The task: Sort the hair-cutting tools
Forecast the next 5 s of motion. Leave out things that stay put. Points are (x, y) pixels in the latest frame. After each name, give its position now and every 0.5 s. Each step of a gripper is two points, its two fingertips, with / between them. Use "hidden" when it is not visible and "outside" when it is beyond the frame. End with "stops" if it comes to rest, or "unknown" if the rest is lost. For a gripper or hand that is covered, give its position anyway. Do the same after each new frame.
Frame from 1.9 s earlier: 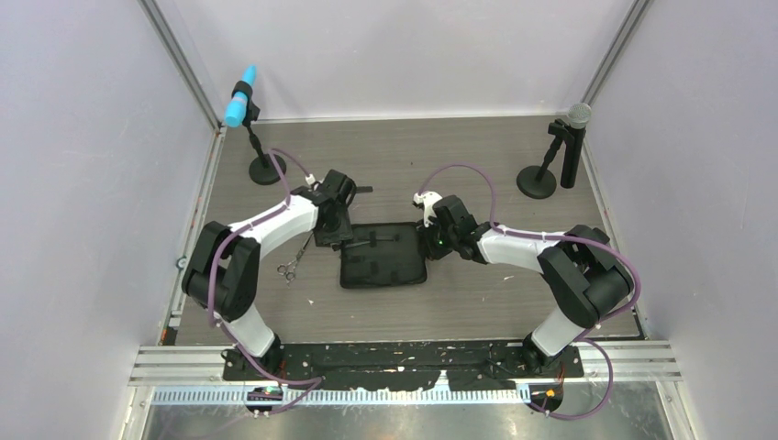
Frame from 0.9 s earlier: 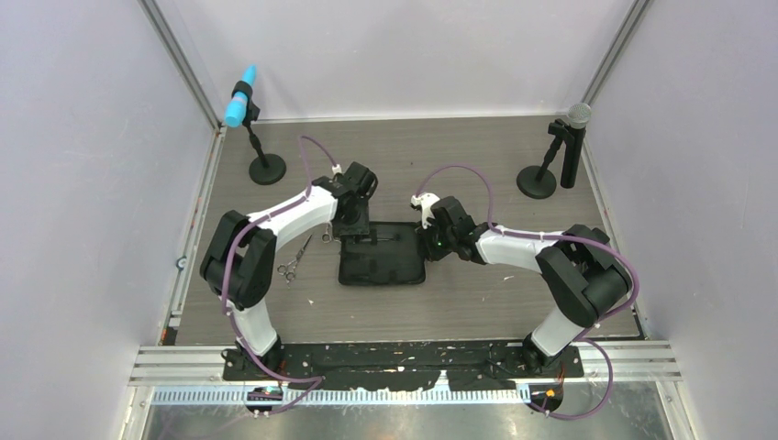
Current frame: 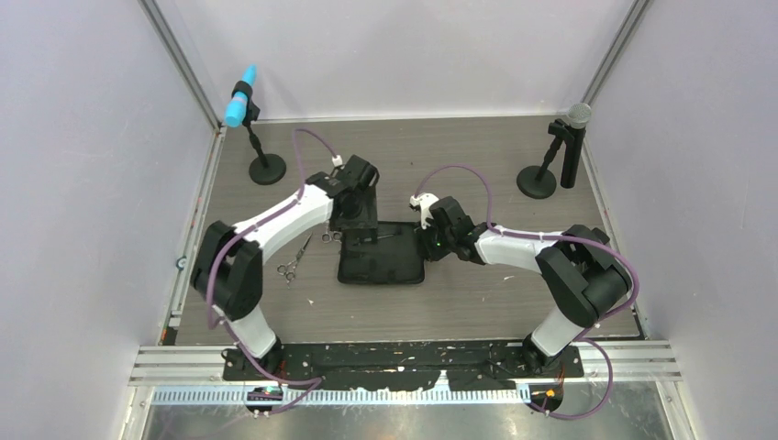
black zip tool case: (382, 253) (382, 253) (388, 256) (394, 260) (400, 264) (406, 265) (412, 266) stops
robot's left gripper: (346, 229)/(370, 227) (330, 235)/(348, 233) (348, 244)/(354, 243) (360, 271)/(372, 269) (316, 254)/(346, 250) (273, 262)/(311, 256) (270, 261)/(303, 256) (287, 254)/(313, 249) (302, 252)/(325, 245) (317, 258)/(339, 248) (295, 238)/(319, 222)
robot's right gripper: (420, 253)/(421, 252) (420, 252)/(422, 252) (423, 251)/(424, 250) (438, 236)/(455, 231) (422, 276)/(439, 273) (450, 277)/(454, 277) (439, 247)/(456, 245) (448, 254)/(468, 250) (453, 257)/(473, 252) (456, 259)/(477, 255) (460, 261)/(481, 257)

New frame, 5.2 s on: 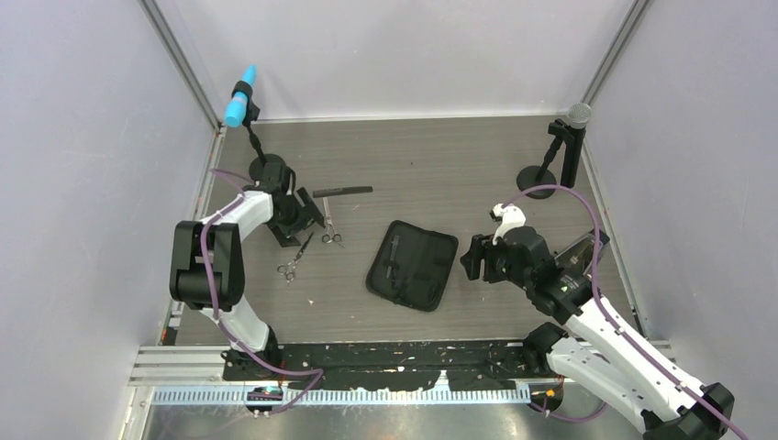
silver thinning scissors: (294, 259) (311, 261) (315, 271) (318, 274) (333, 291) stops
robot's left gripper: (300, 242)/(323, 226) (333, 248)/(351, 231) (305, 254)/(327, 236) (303, 263)/(324, 245) (308, 285)/(332, 268) (321, 274)/(348, 278) (324, 286)/(348, 292) (332, 289)/(348, 295) (336, 289)/(341, 289) (332, 284)/(342, 283) (331, 284)/(342, 284)

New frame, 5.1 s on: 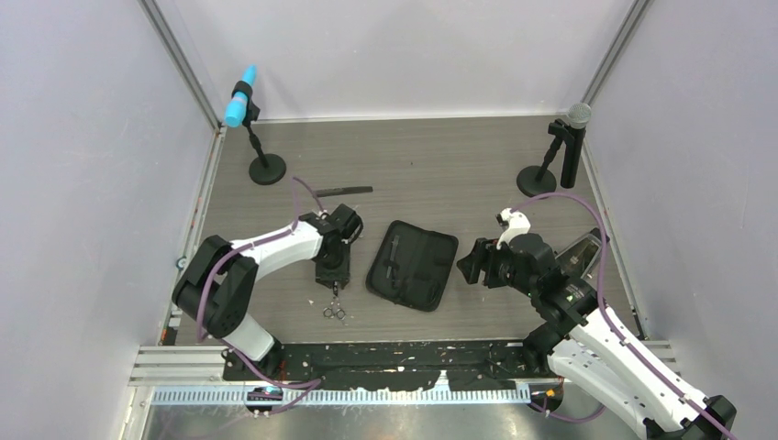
silver thinning scissors: (334, 293) (333, 293) (343, 295) (360, 298) (375, 303) (391, 308) (397, 309) (389, 305) (388, 306) (392, 298) (396, 287)
robot's left gripper: (331, 285)/(341, 285) (330, 289)/(338, 289) (329, 289)/(332, 289) (356, 286)/(359, 287) (400, 305)/(403, 307) (403, 310)/(406, 312) (400, 306)/(403, 308) (393, 303)/(396, 304) (391, 307)/(393, 309) (398, 299)/(401, 301) (398, 277)/(409, 282)
robot's right gripper: (459, 267)/(480, 264) (457, 268)/(477, 265) (455, 267)/(475, 265) (455, 261)/(476, 259) (460, 248)/(485, 247) (449, 234)/(470, 231) (447, 255)/(454, 254) (442, 256)/(449, 256) stops

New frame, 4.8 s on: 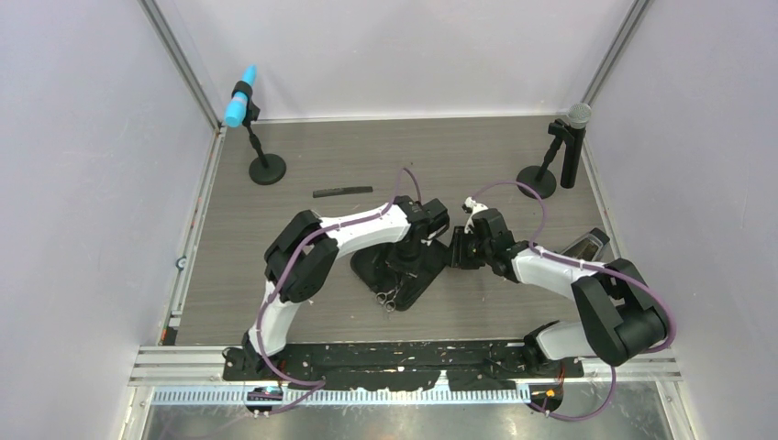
silver thinning scissors: (396, 287) (396, 287) (396, 287) (393, 287) (386, 285) (383, 284) (384, 281) (386, 275) (387, 272) (390, 276) (390, 280)
robot's left gripper: (400, 282)/(404, 284) (373, 279)/(390, 286) (353, 301)/(370, 301) (363, 297)/(378, 294) (352, 297)/(366, 293) (346, 287)/(357, 282) (354, 285)/(358, 283) (360, 274)/(361, 274) (362, 264)/(364, 264) (363, 270)/(365, 270) (364, 273)/(365, 273)
robot's right gripper: (444, 261)/(450, 261) (445, 263)/(456, 263) (438, 237)/(453, 235) (443, 255)/(444, 254) (441, 268)/(442, 268) (441, 270)/(441, 270) (441, 270)/(441, 270) (437, 272)/(438, 272) (434, 275)/(435, 275) (420, 258)/(432, 254) (420, 259)/(437, 256)

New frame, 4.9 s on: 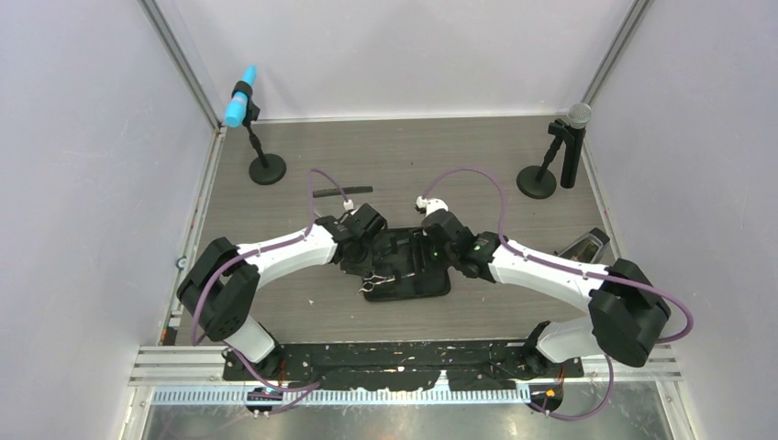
black zip tool case: (406, 264) (406, 264) (404, 267) (403, 271) (402, 274) (403, 276) (406, 280) (412, 280) (419, 278) (426, 275) (427, 275)
silver thinning scissors: (390, 280) (390, 281) (391, 283) (391, 285) (393, 288) (396, 291) (400, 297) (408, 297) (416, 295) (424, 292) (425, 292)
robot's left gripper: (364, 273)/(365, 273) (363, 274)/(365, 274) (361, 273)/(363, 274) (368, 274)/(369, 274) (369, 282)/(371, 282) (371, 286)/(373, 285) (374, 289)/(376, 289) (382, 305)/(384, 304) (398, 291)/(399, 291) stops
robot's right gripper: (412, 263)/(426, 259) (437, 260)/(453, 257) (440, 265)/(442, 265) (439, 265)/(440, 264) (438, 265)/(439, 265) (438, 265)/(439, 265) (438, 265)/(439, 265) (435, 266)/(442, 265) (421, 279)/(434, 274) (428, 294)/(440, 290) (428, 295)/(438, 291)

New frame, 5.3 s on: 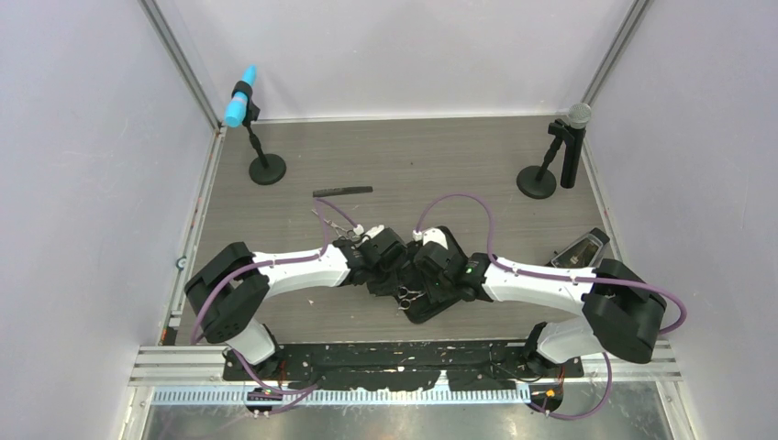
robot's right gripper: (429, 292)/(438, 287) (424, 289)/(434, 284) (423, 291)/(432, 286) (429, 291)/(436, 287) (426, 293)/(434, 287) (427, 289)/(428, 288) (425, 287)/(426, 286) (418, 291)/(419, 290) (415, 293)/(416, 293) (410, 289)/(424, 278) (452, 278)/(476, 275)

